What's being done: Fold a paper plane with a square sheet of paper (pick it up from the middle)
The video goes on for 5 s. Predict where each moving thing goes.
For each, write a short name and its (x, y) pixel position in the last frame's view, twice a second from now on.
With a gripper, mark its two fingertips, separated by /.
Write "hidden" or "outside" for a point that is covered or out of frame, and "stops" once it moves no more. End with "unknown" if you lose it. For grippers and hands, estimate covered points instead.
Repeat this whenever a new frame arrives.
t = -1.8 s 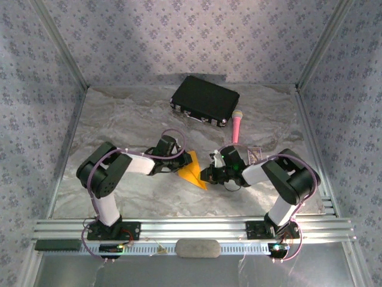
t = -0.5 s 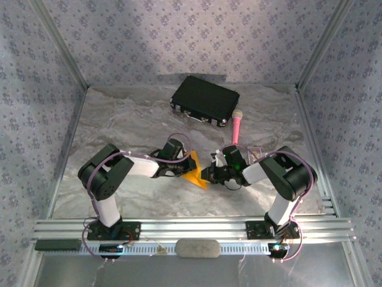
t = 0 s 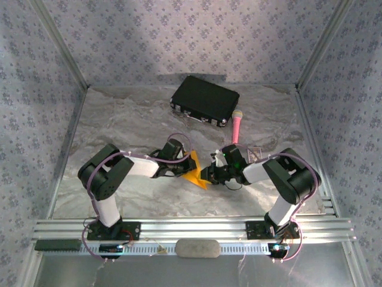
robot's right gripper: (198, 178)/(200, 179) (202, 183)/(203, 183) (203, 184)/(205, 185) (205, 185)/(205, 185) (203, 177)/(205, 178) (196, 182)/(197, 182) (200, 183)/(200, 183) (200, 182)/(200, 182) (201, 184)/(201, 184) (205, 184)/(205, 184) (208, 187)/(208, 187)

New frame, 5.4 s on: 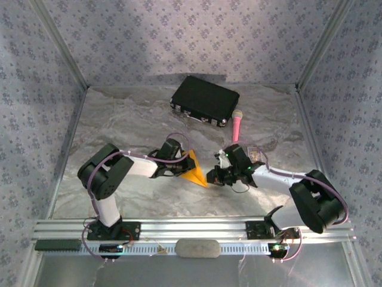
robot's left gripper: (195, 166)/(195, 166) (195, 166)/(195, 166) (195, 166)/(195, 166) (193, 164)/(193, 164) (194, 167)/(194, 167) (188, 162)/(188, 162) (178, 155)/(178, 155) (172, 151)/(172, 151) (176, 146)/(176, 146) (189, 163)/(189, 163) (190, 163)/(190, 163)
robot's right gripper: (205, 181)/(206, 181) (194, 176)/(194, 176) (196, 176)/(197, 176) (197, 176)/(197, 177) (197, 177)/(197, 177) (197, 177)/(197, 177) (197, 177)/(197, 177) (197, 177)/(197, 177) (197, 178)/(197, 178) (197, 178)/(197, 178) (189, 170)/(189, 170)

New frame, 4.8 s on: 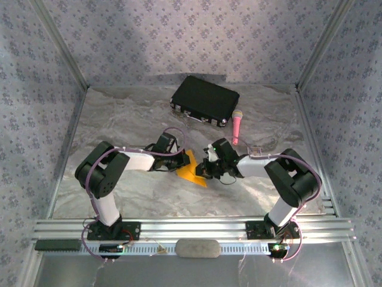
robot's right gripper: (195, 174)/(195, 174) (191, 173)/(191, 173) (200, 179)/(200, 179) (189, 170)/(190, 170) (197, 179)/(197, 179) (199, 181)/(199, 181) (204, 182)/(204, 182) (197, 174)/(197, 174) (203, 183)/(203, 183) (209, 189)/(210, 189) (208, 185)/(212, 186)

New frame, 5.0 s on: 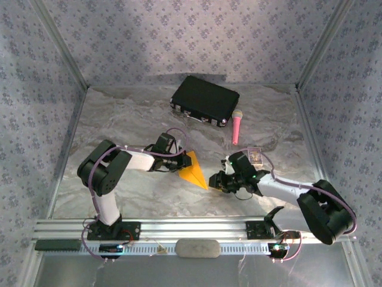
orange folded paper: (190, 168) (190, 168) (190, 168) (190, 168) (191, 168) (191, 168) (194, 164) (199, 157) (202, 158) (204, 159) (203, 163)
robot's left gripper: (192, 165)/(192, 165) (192, 165)/(192, 165) (192, 165)/(192, 165) (192, 164)/(192, 164) (192, 164)/(192, 164) (192, 164)/(192, 164) (187, 161)/(192, 157) (167, 153)/(177, 148) (160, 156)/(172, 151) (150, 154)/(162, 148) (145, 154)/(157, 148)
robot's right gripper: (208, 185)/(212, 186) (204, 188)/(208, 191) (205, 186)/(209, 189) (205, 187)/(209, 189) (203, 182)/(207, 184) (202, 180)/(204, 181) (204, 181)/(205, 181) (211, 173)/(212, 173) (219, 168)/(219, 168) (222, 170)/(222, 169) (213, 178)/(213, 178)

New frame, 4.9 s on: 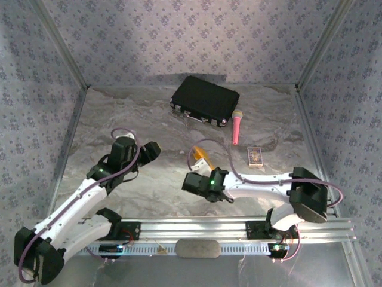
orange folded paper: (204, 161) (202, 168) (202, 169) (200, 169) (199, 170) stops
robot's left gripper: (146, 154)/(157, 147) (143, 157)/(155, 150) (151, 159)/(159, 154) (156, 160)/(162, 157) (160, 161)/(165, 159) (175, 164)/(177, 164) (194, 159)/(195, 159) (194, 165)/(194, 165) stops
robot's right gripper: (215, 176)/(216, 175) (200, 190)/(205, 184) (208, 182)/(209, 182) (203, 182)/(203, 182) (197, 181)/(197, 181) (200, 171)/(201, 172) (210, 171)/(212, 172) (209, 171)/(214, 174) (210, 172)/(215, 176) (207, 167)/(211, 171) (204, 165)/(208, 168)

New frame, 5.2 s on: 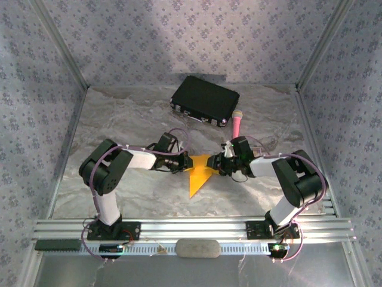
orange folded paper: (199, 172) (199, 172) (199, 172) (200, 170) (203, 169) (204, 169) stops
robot's left gripper: (194, 167)/(194, 167) (194, 167)/(194, 167) (193, 167)/(193, 167) (189, 164)/(194, 162) (191, 169)/(196, 169) (192, 175)/(198, 177) (196, 181)/(205, 186) (195, 180)/(203, 186) (194, 182)/(199, 186) (195, 182)/(197, 184) (197, 184)/(198, 184)
robot's right gripper: (205, 165)/(209, 168) (205, 167)/(208, 169) (205, 168)/(207, 169) (207, 166)/(207, 166) (210, 168)/(210, 168) (210, 169)/(210, 169) (210, 167)/(210, 167) (210, 168)/(211, 168) (211, 168)/(211, 168) (211, 167)/(211, 167) (219, 164)/(222, 168)

